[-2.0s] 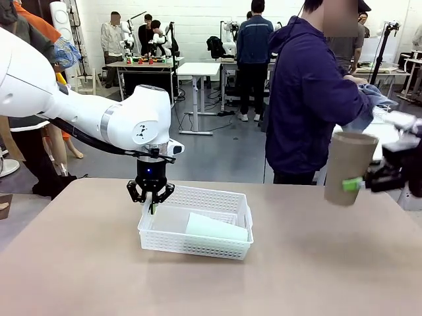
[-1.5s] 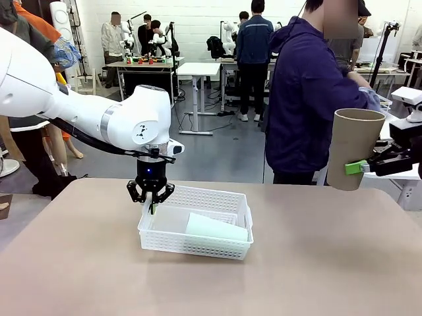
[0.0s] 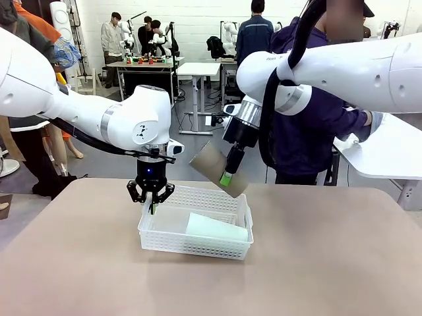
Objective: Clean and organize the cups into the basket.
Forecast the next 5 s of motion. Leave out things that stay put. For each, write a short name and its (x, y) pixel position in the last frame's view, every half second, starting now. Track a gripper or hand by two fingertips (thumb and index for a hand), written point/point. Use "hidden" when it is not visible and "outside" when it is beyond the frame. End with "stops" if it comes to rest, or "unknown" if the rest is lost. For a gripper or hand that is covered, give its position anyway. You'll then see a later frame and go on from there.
brown cup: (218, 169) (213, 189) (209, 202) (211, 210) (214, 213) stops
brown cup: hidden hidden hidden hidden hidden hidden (368, 86) (375, 84) (370, 90) (366, 99) (365, 110)
blue cloth: (363, 126) (363, 130) (357, 131) (356, 129) (354, 126) (353, 105) (355, 101) (369, 112) (368, 120) (373, 129) (385, 140)
hand on the left: outside outside outside outside outside outside (376, 89)/(393, 84) (374, 71)/(386, 75) (364, 86)/(371, 91) (358, 100)/(363, 104) (356, 108)/(360, 112)
hand on the right: (372, 115)/(378, 119) outside outside outside outside outside (361, 96)/(369, 94) (361, 102)/(370, 105) (371, 110)/(378, 113) (371, 115)/(379, 119) (364, 119)/(375, 122)
robot's right gripper: (225, 178)/(224, 184) (219, 200)/(219, 205) (217, 205)/(219, 212) (217, 197)/(218, 204) (227, 177)/(230, 186) (307, 155)/(318, 172) (391, 158)/(413, 179) (391, 178)/(408, 196) (386, 181)/(403, 198) stops

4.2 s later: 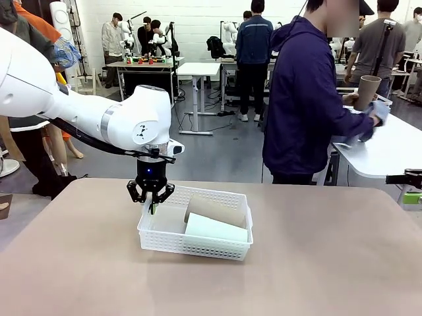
brown cup: (367, 93) (366, 103) (365, 114) (363, 165) (341, 218) (342, 224) stops
blue cloth: (366, 122) (378, 134) (390, 145) (390, 145) (390, 145) (390, 145) (388, 143) (385, 143) (383, 145) (380, 146) (378, 145)
hand on the left: (359, 95)/(364, 100) (357, 103)/(362, 107) (355, 111)/(359, 115) (365, 125)/(374, 123) (365, 131)/(377, 131) (367, 133)/(378, 134) (358, 130)/(366, 130) (347, 126)/(353, 126) (338, 126)/(343, 125) outside (345, 136)/(350, 134)
hand on the right: (375, 113)/(382, 117) (368, 117)/(377, 120) (361, 120)/(373, 123) (351, 167)/(363, 177) (324, 215)/(325, 235) (334, 196)/(333, 217) (361, 152)/(367, 161) (373, 145)/(380, 151) (366, 144)/(370, 148) (390, 148)/(393, 153) (406, 157)/(413, 160)
robot's right gripper: (388, 181)/(404, 198) (388, 181)/(404, 198) (388, 181)/(404, 198) (388, 181)/(404, 198) (388, 181)/(404, 198) (388, 181)/(404, 198) (384, 199)/(399, 218) (381, 219)/(393, 240) (380, 219)/(392, 240) (367, 223)/(377, 243) (350, 223)/(359, 243)

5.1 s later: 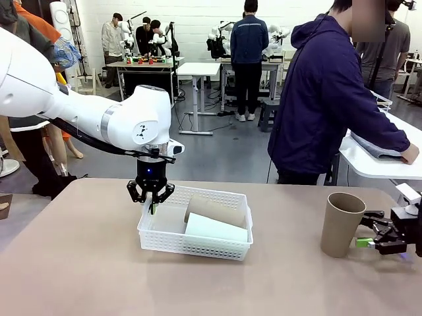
brown cup: (342, 224) (341, 224) (341, 224) (349, 204) (361, 164) (360, 149) (335, 156) (284, 170) (233, 184) (218, 196) (217, 203)
hand on the left: (345, 136)/(350, 134) outside (350, 132)/(359, 128) outside outside outside outside outside (352, 132)/(362, 132) (350, 132)/(358, 131) (349, 132)/(356, 131)
hand on the right: (405, 158)/(413, 161) (386, 140)/(392, 141) (377, 132)/(383, 134) (389, 132)/(395, 132) outside outside outside outside (381, 151)/(392, 155) (383, 156)/(394, 161) (384, 158)/(395, 164)
robot's right gripper: (347, 223)/(356, 242) (332, 221)/(343, 241) (325, 229)/(328, 234) (329, 214)/(340, 231) (344, 154)/(354, 168) (342, 157)/(352, 170) (308, 137)/(315, 149) (239, 166)/(239, 174) (225, 192)/(226, 200) (221, 206)/(223, 215) (217, 203)/(220, 212)

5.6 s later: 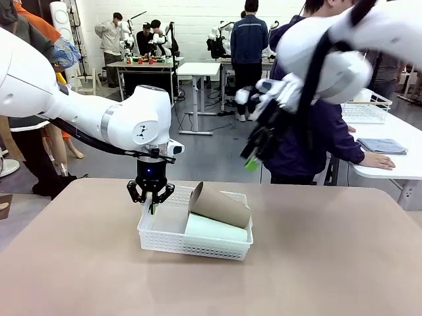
robot's right gripper: (244, 158)/(248, 170) (319, 149)/(332, 169) (361, 169)/(377, 190) (360, 167)/(376, 188) (360, 167)/(376, 188) (370, 168)/(392, 183) outside outside outside outside outside

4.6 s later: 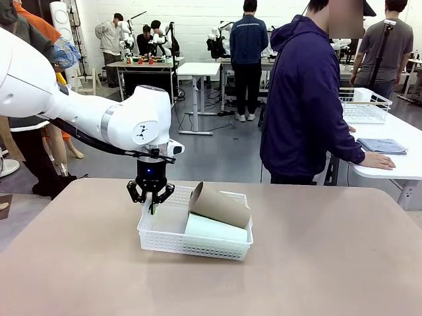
white plastic basket: (195, 223) (187, 225) (134, 226) (89, 224) (81, 222) stops
pale mint cup: (215, 233) (206, 234) (150, 237) (103, 233) (94, 230) stops
brown cup: (214, 213) (208, 214) (157, 214) (115, 209) (107, 206) stops
brown cup: (219, 206) (212, 207) (159, 209) (113, 206) (105, 203) stops
robot's left gripper: (152, 213)/(150, 212) (151, 213)/(149, 213) (101, 217)/(100, 217) (50, 222)/(48, 222) (55, 218)/(33, 215) (58, 218)/(31, 214) (59, 217)/(29, 213) (48, 207)/(14, 204) (30, 200)/outside (33, 200)/outside (22, 188)/outside

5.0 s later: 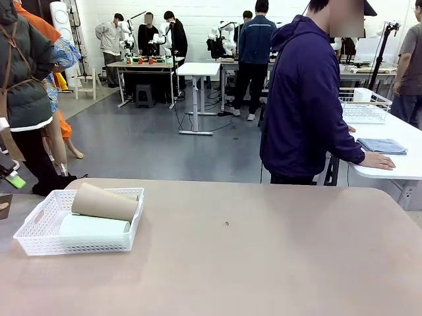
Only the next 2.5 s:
robot's left gripper: (22, 188)/outside outside outside stops

